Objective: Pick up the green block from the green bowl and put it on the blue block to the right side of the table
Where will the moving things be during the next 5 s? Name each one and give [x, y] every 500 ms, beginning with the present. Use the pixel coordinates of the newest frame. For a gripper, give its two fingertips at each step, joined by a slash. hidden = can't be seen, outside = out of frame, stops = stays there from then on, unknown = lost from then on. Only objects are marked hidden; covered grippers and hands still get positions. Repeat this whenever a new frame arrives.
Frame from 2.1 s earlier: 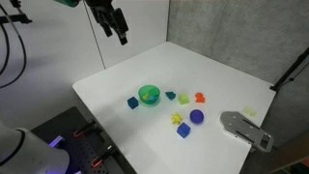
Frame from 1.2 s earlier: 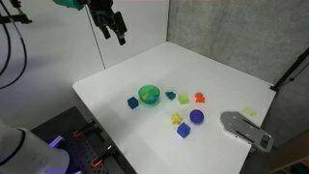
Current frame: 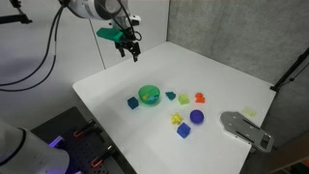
green block: [154, 93] [154, 93] [154, 93] [154, 93] [154, 93] [154, 93] [154, 93] [154, 91] [156, 86] [164, 92] [178, 110]
gripper: [135, 62]/[124, 57] [142, 73]/[132, 69] [147, 84]/[138, 81] [152, 89]/[144, 85] [155, 91]/[146, 87] [154, 92]/[149, 90] [152, 90]/[151, 90] [152, 88]/[152, 88] [154, 81]/[153, 80] [161, 85]/[160, 85] [176, 105]/[175, 105]

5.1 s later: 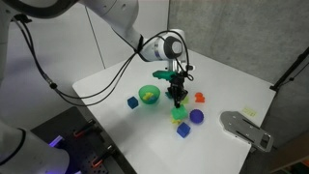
green block: [180, 113] [185, 121] [186, 124] [187, 124] [188, 123] [188, 122] [188, 124] [187, 124] [187, 125] stops
gripper: [178, 107]/[177, 107] [187, 119]/[186, 119] [186, 120]/[185, 119] [186, 118]/[185, 118] [187, 118]/[186, 118] [186, 118]/[185, 117] [186, 120]/[185, 119] [185, 120]/[184, 120] stops

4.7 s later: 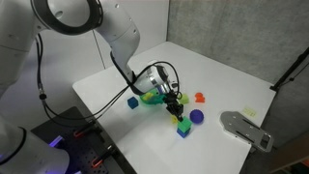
gripper: [183, 121]/[182, 121] [183, 122]/[183, 122] [183, 122]/[183, 122] [185, 121]/[180, 120] [183, 106]/[174, 105] [178, 96]/[168, 94] [170, 96]/[160, 91] [157, 91]/[148, 85] [150, 79]/[141, 73] [141, 69]/[130, 62] [131, 65]/[118, 57]

